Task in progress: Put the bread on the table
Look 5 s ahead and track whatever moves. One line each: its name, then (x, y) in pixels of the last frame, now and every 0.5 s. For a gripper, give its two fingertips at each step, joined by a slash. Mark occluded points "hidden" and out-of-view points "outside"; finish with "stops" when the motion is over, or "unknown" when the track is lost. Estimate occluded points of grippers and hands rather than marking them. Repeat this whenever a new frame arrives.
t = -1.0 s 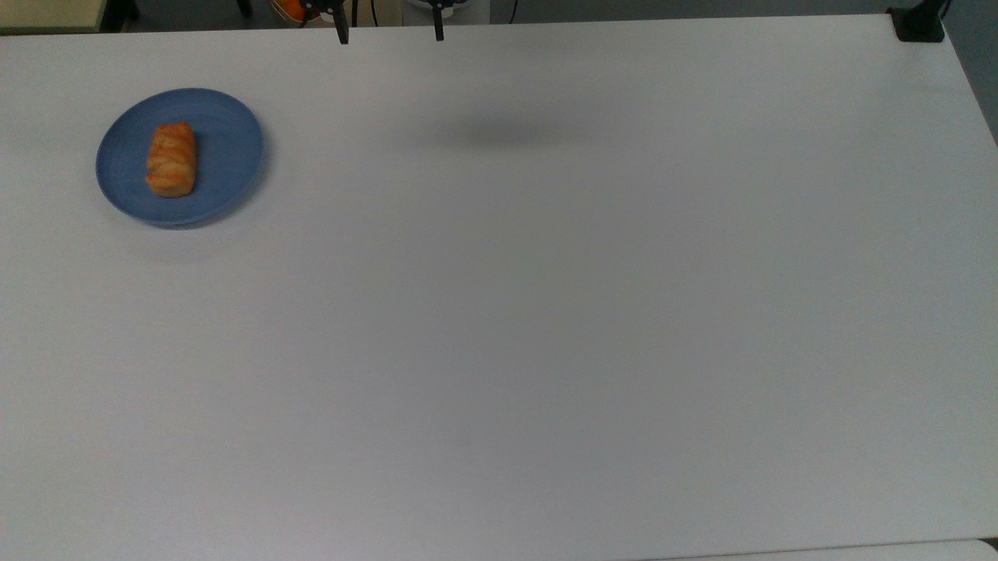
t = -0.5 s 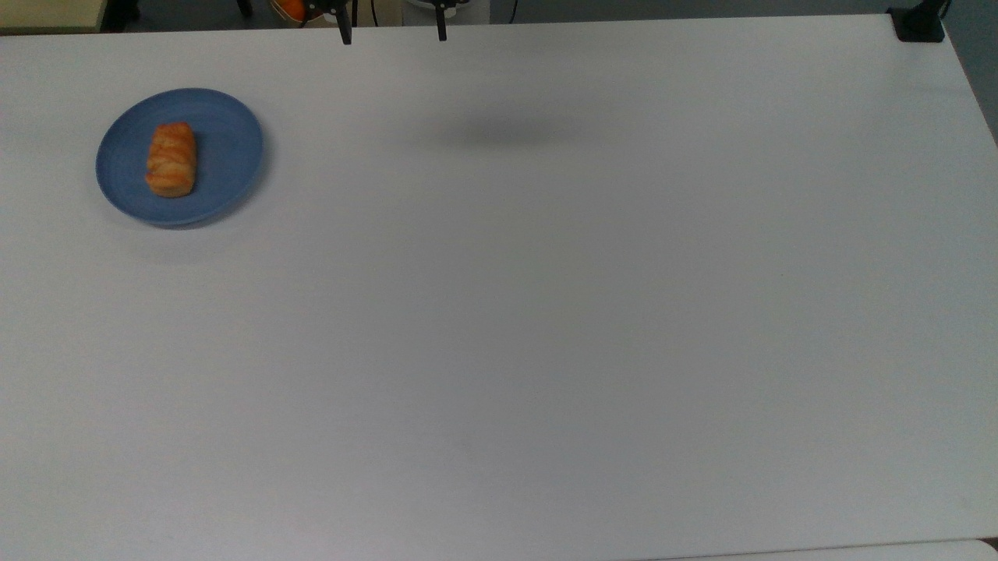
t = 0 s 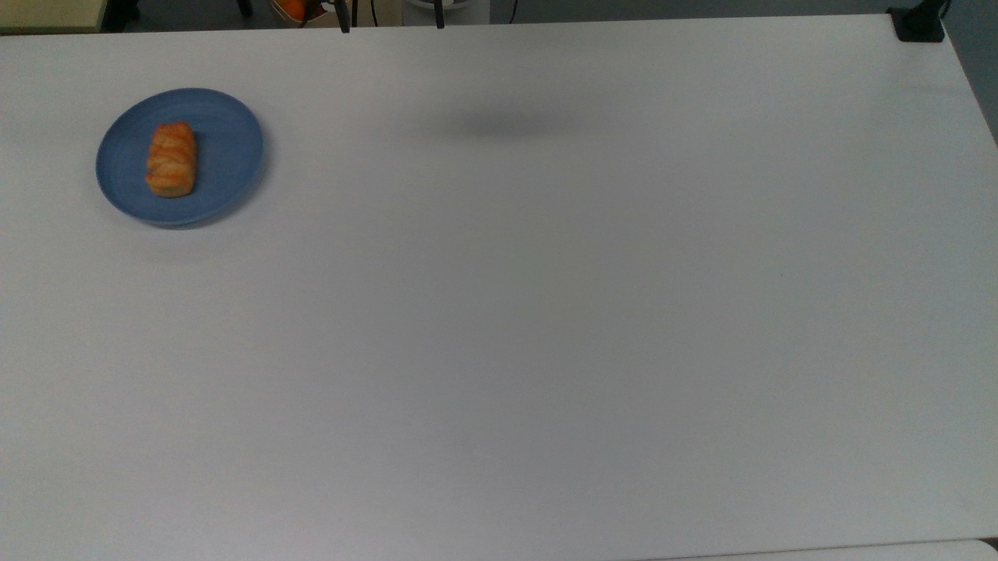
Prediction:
golden bread roll: (172, 159) (172, 159) (172, 159) (172, 159) (172, 159) (172, 159) (171, 159) (169, 158) (158, 134) (235, 134) (382, 216)
gripper: (351, 28)/(437, 25) (298, 20)/(383, 18) (176, 24)/(257, 20) (113, 72)/(188, 76) (120, 109)/(190, 115) (128, 140)/(195, 145) (146, 159)/(200, 163) (161, 162)/(189, 164) (146, 136)/(177, 138) (211, 132)/(246, 130) (370, 212)/(405, 207)

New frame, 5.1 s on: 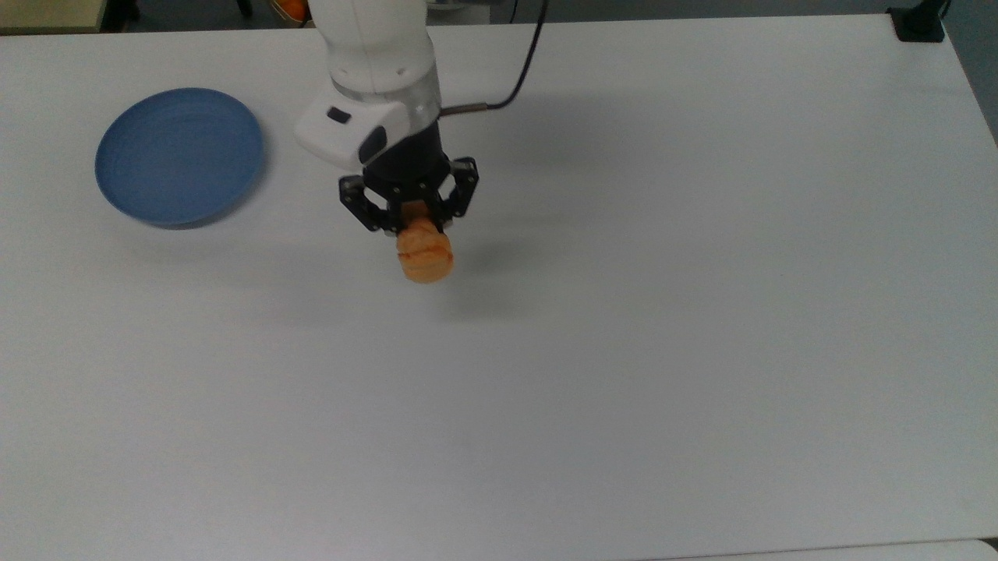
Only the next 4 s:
golden bread roll: (423, 242) (480, 323) (484, 340) (491, 349) stops
gripper: (405, 250)/(439, 245) (464, 335)/(495, 330) (463, 348)/(500, 343) (444, 346)/(518, 335) (409, 223)/(494, 223) (378, 17)/(465, 31) outside outside (352, 39)/(439, 42)

